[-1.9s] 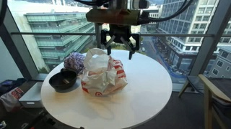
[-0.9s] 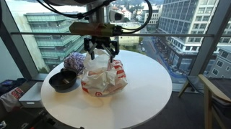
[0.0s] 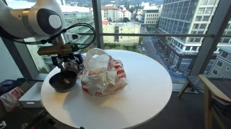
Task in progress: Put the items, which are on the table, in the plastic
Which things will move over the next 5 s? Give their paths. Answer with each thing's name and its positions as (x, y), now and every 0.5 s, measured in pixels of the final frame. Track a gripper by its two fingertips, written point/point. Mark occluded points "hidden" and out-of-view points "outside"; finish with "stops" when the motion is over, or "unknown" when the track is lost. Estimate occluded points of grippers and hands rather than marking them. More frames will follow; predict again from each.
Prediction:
black pot: (63, 81) (63, 81) (63, 81) (63, 81) (62, 82) (60, 83) (58, 84) (59, 83) stops
gripper: (79, 69)/(64, 71) (77, 82)/(64, 81) (71, 84)/(59, 82) (74, 84)/(62, 83) (72, 89)/(65, 88) (69, 88)/(68, 88) (69, 88)/(67, 87) (73, 81)/(72, 80) (75, 79)/(73, 78) (80, 80)/(73, 78) (76, 84)/(67, 78)

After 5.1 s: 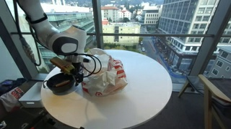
black pot: (61, 83) (61, 84) (60, 84) (58, 82) (56, 77) (58, 69) (68, 62) (77, 60) (87, 61) (95, 63) (99, 68)
gripper: (76, 85)/(67, 79) (75, 93)/(65, 86) (71, 92)/(67, 90) (67, 89)/(66, 88) (63, 87)/(62, 86) (64, 78)/(63, 77) (74, 70)/(73, 69) (84, 68)/(83, 66) (91, 71)/(90, 70) (99, 72)/(98, 71) (105, 77)/(105, 75)

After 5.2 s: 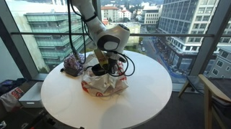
gripper: (106, 77)/(105, 75) (105, 76)/(101, 69) (94, 73)/(87, 65) (78, 79)/(66, 74) (76, 74)/(65, 72) (75, 74)/(62, 77) (72, 71)/(60, 77) (69, 69)/(58, 75) (70, 66)/(61, 73) (70, 66)/(61, 72) (76, 66)/(67, 73)

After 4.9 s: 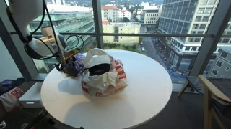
small dark grey box: (71, 72) (72, 72) (74, 71) (75, 65) (77, 57) (91, 56) (96, 64) (97, 68) stops
gripper: (74, 66)/(65, 72) (78, 68)/(69, 74) (79, 71)/(73, 75) (81, 70)/(75, 74) (82, 60)/(75, 63) (97, 57)/(90, 59) (102, 67)/(95, 68) (103, 69)/(92, 71) (88, 63)/(77, 65) (74, 58)/(62, 59) (73, 59)/(61, 60)

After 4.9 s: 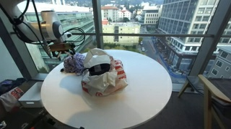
purple checkered cloth: (75, 63) (75, 63) (75, 63) (74, 64) (74, 64) (72, 63) (70, 58) (70, 49) (73, 39) (82, 37) (93, 40)
gripper: (73, 58)/(61, 60) (76, 58)/(65, 60) (78, 60)/(68, 61) (80, 66)/(70, 68) (77, 68)/(71, 69) (72, 65)/(71, 65) (67, 51)/(65, 51) (63, 35)/(62, 35) (64, 21)/(62, 20) (73, 13)/(71, 12) (85, 15)/(83, 13)

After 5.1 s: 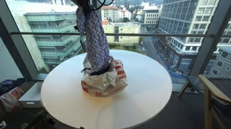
purple checkered cloth: (94, 40) (99, 53) (101, 61) (101, 64) (101, 65) (101, 64) stops
gripper: (86, 17)/(85, 16) (95, 39)/(94, 38) (97, 55)/(96, 54) (98, 64)/(97, 63) (98, 69)/(97, 69) (95, 67)/(92, 65) (93, 57)/(89, 54) (92, 64)/(91, 61) (95, 70)/(98, 66) (92, 75)/(98, 71) (97, 81)/(105, 77)

